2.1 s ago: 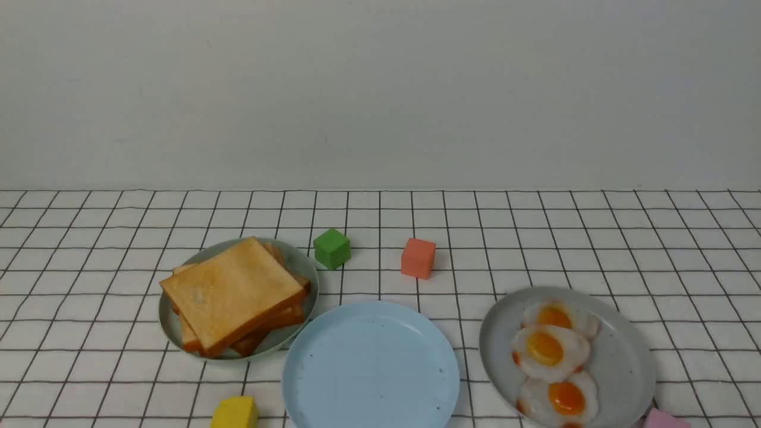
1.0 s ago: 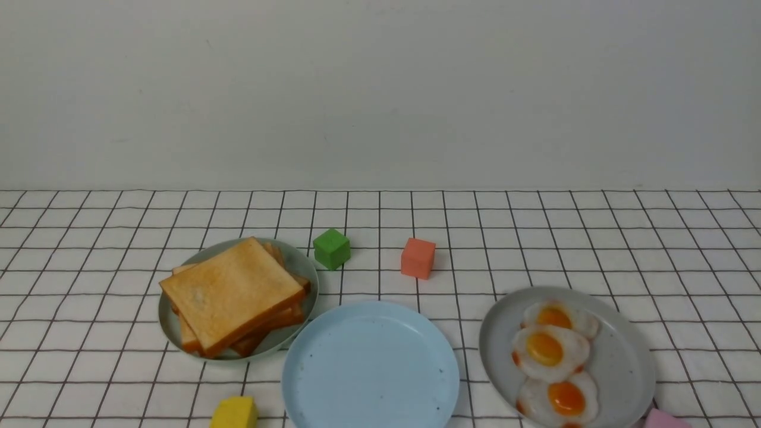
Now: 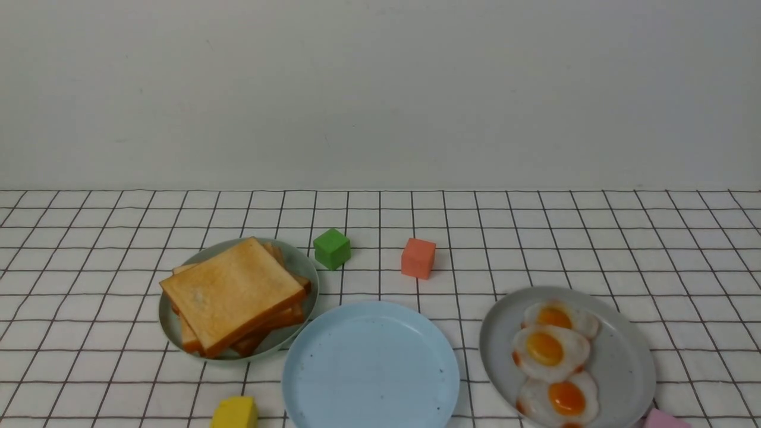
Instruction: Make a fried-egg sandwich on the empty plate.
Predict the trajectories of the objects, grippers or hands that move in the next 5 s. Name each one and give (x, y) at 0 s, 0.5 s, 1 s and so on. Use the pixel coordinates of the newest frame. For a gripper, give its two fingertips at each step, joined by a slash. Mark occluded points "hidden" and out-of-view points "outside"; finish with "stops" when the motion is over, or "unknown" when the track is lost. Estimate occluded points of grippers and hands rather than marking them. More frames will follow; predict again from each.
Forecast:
toast slice: (232, 294) (232, 294) (232, 294) (232, 294) (232, 294) (232, 294) (232, 293) (244, 286) (306, 282) (371, 357) (369, 365)
robot's left gripper: outside outside outside (78, 294)/(105, 278) (129, 275)/(154, 256) (159, 289)/(185, 270) (169, 292)/(187, 278) (166, 265)/(169, 263) (275, 250)/(278, 249) (325, 306)/(331, 306) (278, 270)/(323, 275)
robot's right gripper: outside outside outside (613, 300)/(638, 295) (610, 317)/(635, 311) (610, 320)/(635, 314) (614, 331)/(639, 324) (615, 335)/(640, 328) (617, 341)/(642, 334) stops

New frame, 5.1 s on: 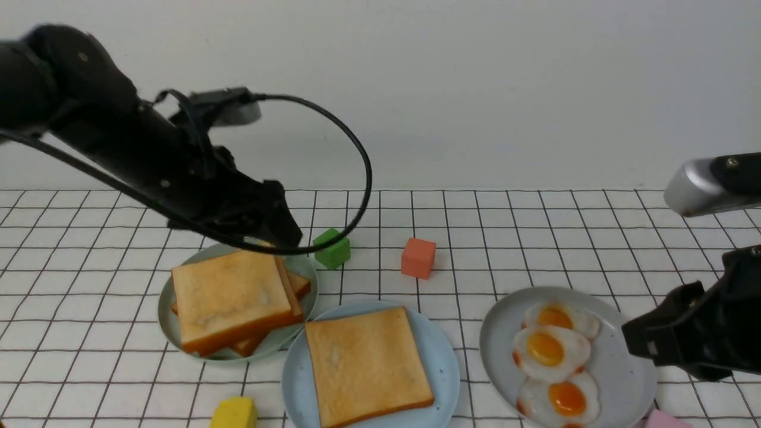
toast slice: (235, 298) (235, 298) (235, 298) (235, 298) (235, 298) (235, 298) (235, 298) (235, 298) (235, 298) (236, 294) (238, 283)
fried egg: (551, 352) (551, 352) (551, 352) (549, 351) (542, 348) (535, 292) (354, 352) (353, 377) stops
robot's left gripper: (248, 237)/(297, 243) (331, 322)/(335, 324) (411, 394)/(411, 394) (411, 391)/(411, 391) (412, 389)/(412, 389) (311, 377)/(311, 377) (196, 400)/(196, 400) (217, 368)/(218, 369) (162, 237)/(162, 237) (159, 297)/(175, 286) (194, 304)/(210, 291)
robot's right gripper: (627, 340)/(652, 331) (657, 306)/(685, 307) (582, 312)/(604, 326) (575, 335)/(597, 351) (574, 341)/(578, 345) (573, 285)/(577, 288) (387, 331)/(393, 333) (374, 310)/(414, 311) (530, 338)/(577, 318) (534, 338)/(580, 316) (538, 346)/(583, 324)

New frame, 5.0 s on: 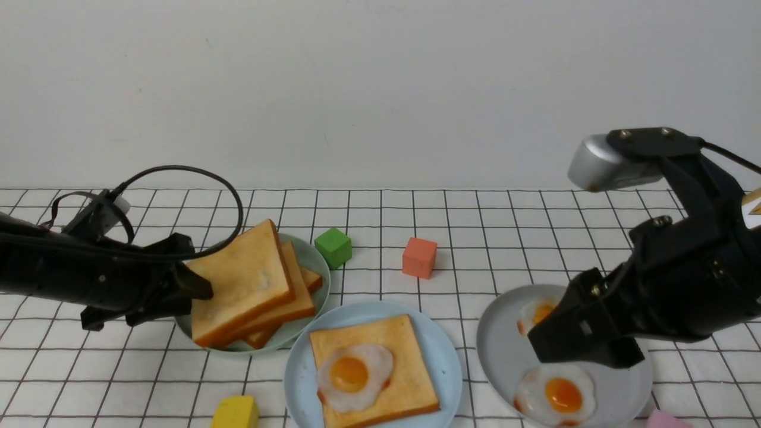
toast slice: (238, 283) (254, 296) (300, 320) (346, 345) (373, 359) stops
robot's left gripper: (194, 304)/(210, 291) (205, 296)/(205, 296) (285, 306)/(285, 306) (323, 340)/(330, 338) (292, 330)/(324, 324) (202, 408)/(202, 408) outside outside (10, 386)/(10, 386) outside outside
robot's right gripper: (538, 346)/(583, 324) (541, 356)/(587, 332) (541, 356)/(587, 333) (543, 360)/(589, 336) (610, 311)/(635, 301) (697, 237)/(697, 237) (704, 229)/(705, 229) (703, 230)/(705, 229) (702, 230)/(706, 229) (702, 230)/(706, 229) (699, 235)/(704, 234)

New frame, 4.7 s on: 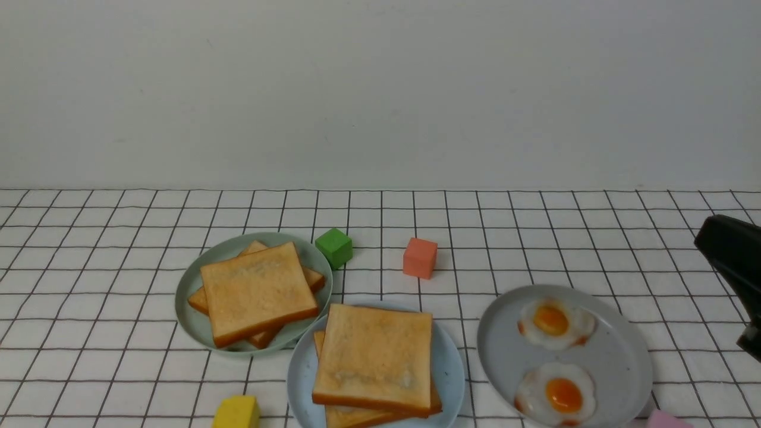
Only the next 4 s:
robot's right gripper: (700, 234)/(704, 233) (698, 235)/(705, 234) (697, 235)/(706, 233) outside outside outside stops

